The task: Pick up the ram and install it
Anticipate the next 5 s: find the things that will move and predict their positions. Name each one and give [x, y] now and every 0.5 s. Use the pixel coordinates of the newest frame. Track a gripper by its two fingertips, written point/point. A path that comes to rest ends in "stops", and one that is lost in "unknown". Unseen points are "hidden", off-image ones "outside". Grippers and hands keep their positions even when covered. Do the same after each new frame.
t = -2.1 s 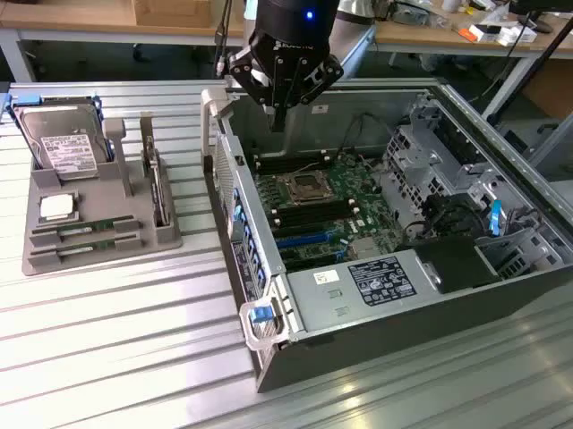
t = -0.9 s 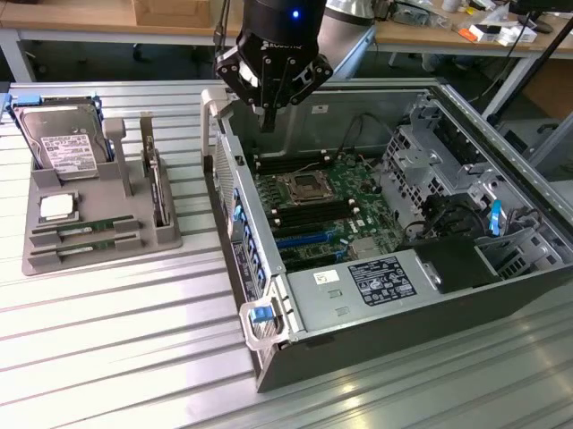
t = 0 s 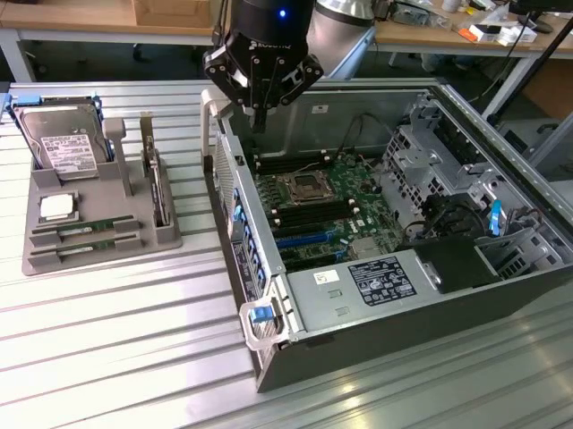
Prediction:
gripper: [257, 129]/[256, 129] [251, 129]/[251, 129] [248, 129]/[247, 129] [243, 130]/[243, 130] [238, 130]/[237, 130] [234, 130]/[233, 130] [230, 131]/[230, 131] [227, 131]/[227, 131] [224, 131]/[224, 131] [220, 131]/[220, 131] [218, 131]/[217, 131]

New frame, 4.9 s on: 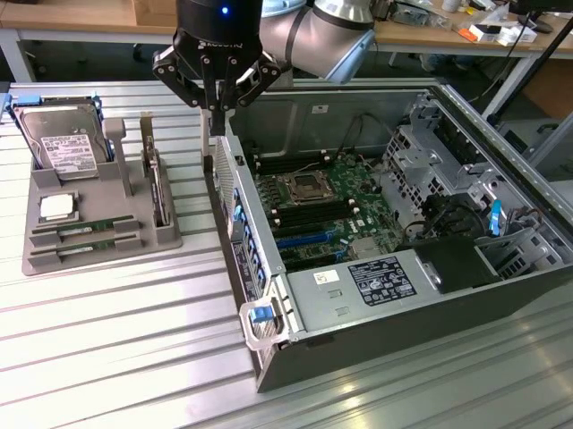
gripper: [218, 131]/[217, 131] [215, 131]/[215, 131] [211, 132]/[210, 132] [207, 132]/[206, 132] [202, 132]/[201, 132] [197, 133]/[196, 133] [192, 133]/[191, 133] [189, 133]/[188, 133] [185, 133]/[184, 133] [181, 134]/[180, 134] [178, 134]/[177, 134]

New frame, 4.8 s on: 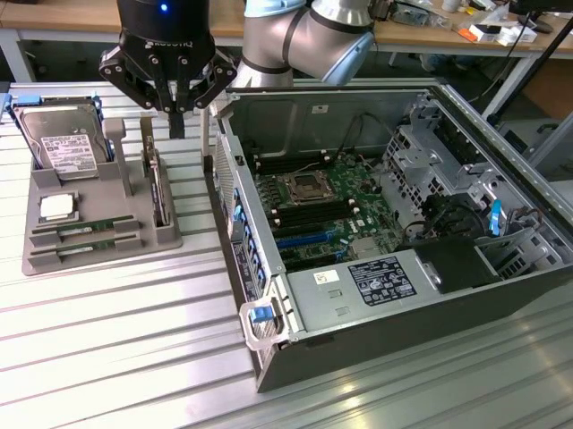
gripper: [179, 134]/[178, 134] [176, 134]/[175, 134] [172, 134]/[172, 134] [168, 134]/[167, 134] [162, 135]/[161, 135] [157, 135]/[156, 135] [154, 135]/[154, 135] [152, 135]/[151, 135] [148, 136]/[147, 136] [144, 136]/[143, 136] [140, 136]/[140, 136]

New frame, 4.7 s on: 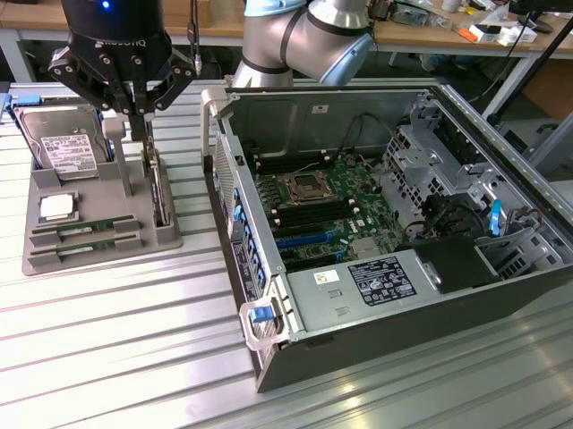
gripper: [142, 136]/[141, 136] [139, 136]/[138, 136] [135, 136]/[135, 136] [132, 137]/[131, 137] [130, 137]/[130, 137] [128, 137]/[127, 137] [126, 137]/[125, 137] [123, 137]/[123, 137] [119, 137]/[119, 137] [115, 138]/[114, 138] [110, 138]/[109, 138]

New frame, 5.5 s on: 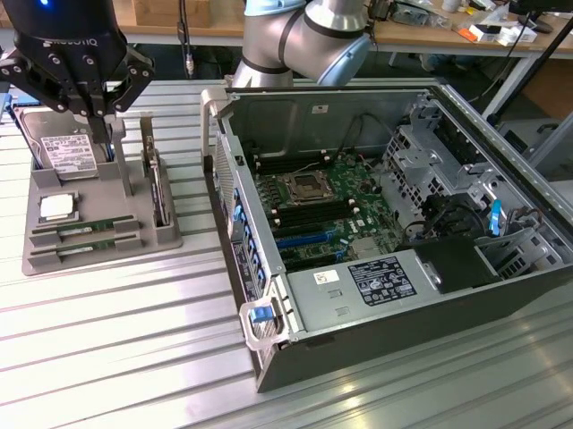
gripper: [106, 138]/[105, 138] [102, 138]/[102, 138] [99, 139]/[98, 139] [92, 139]/[92, 139] [85, 139]/[85, 140] [83, 140]/[82, 140] [83, 140]/[82, 140] [83, 140]/[82, 140] [82, 140]/[81, 140] stops

